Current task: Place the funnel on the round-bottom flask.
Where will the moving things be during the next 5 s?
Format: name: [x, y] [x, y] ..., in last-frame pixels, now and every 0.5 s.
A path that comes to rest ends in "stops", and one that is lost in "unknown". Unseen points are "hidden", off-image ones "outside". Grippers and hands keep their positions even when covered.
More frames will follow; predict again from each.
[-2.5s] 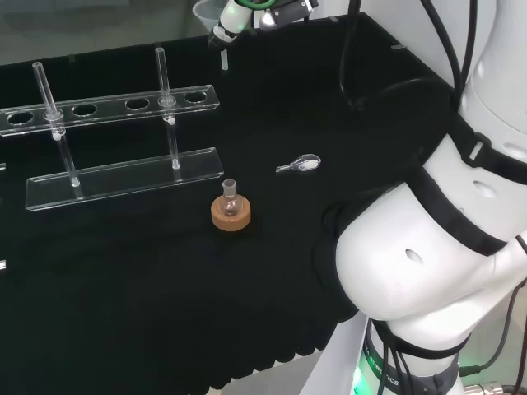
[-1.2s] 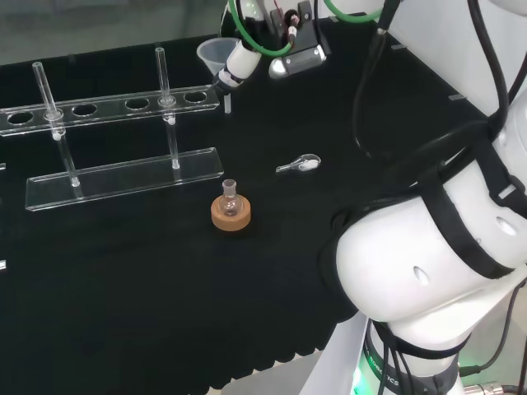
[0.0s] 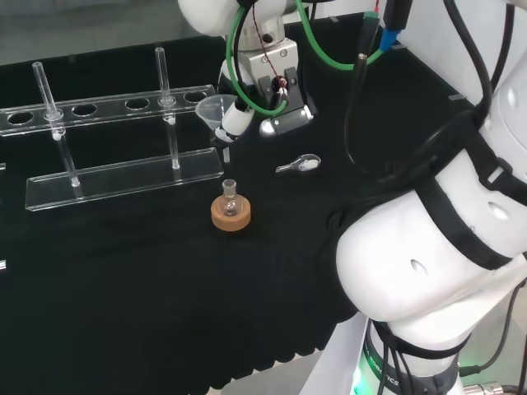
translucent plastic funnel: [220, 123] [226, 135] [227, 129] [228, 134] [229, 139] [227, 142] [225, 141] [227, 139] [227, 145] [224, 151] [221, 156]
robot's hand: [233, 125] [239, 136] [240, 131] [240, 132] [237, 141] [239, 143] [239, 144] [240, 141] [238, 145] [238, 152] [234, 158]

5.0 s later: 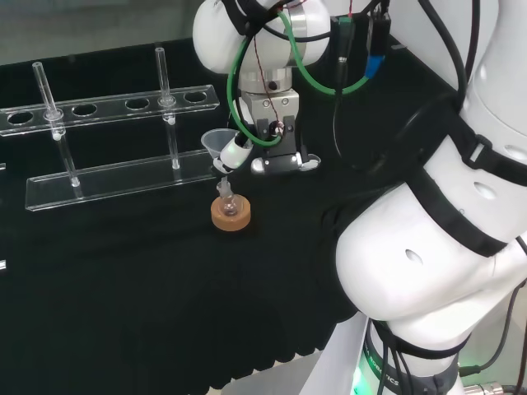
translucent plastic funnel: [221, 156] [224, 161] [225, 165] [224, 170] [227, 173] [225, 174] [222, 174] [224, 174] [218, 176] stops
robot's hand: [234, 158] [239, 167] [238, 166] [233, 171] [237, 178] [240, 178] [230, 179] [236, 178] [228, 182] [231, 187] [227, 183]

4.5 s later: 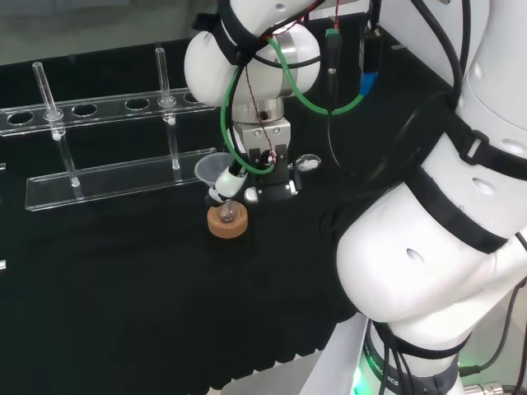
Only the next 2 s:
robot's hand: [231, 187] [227, 183] [216, 169] [219, 163] [211, 143]

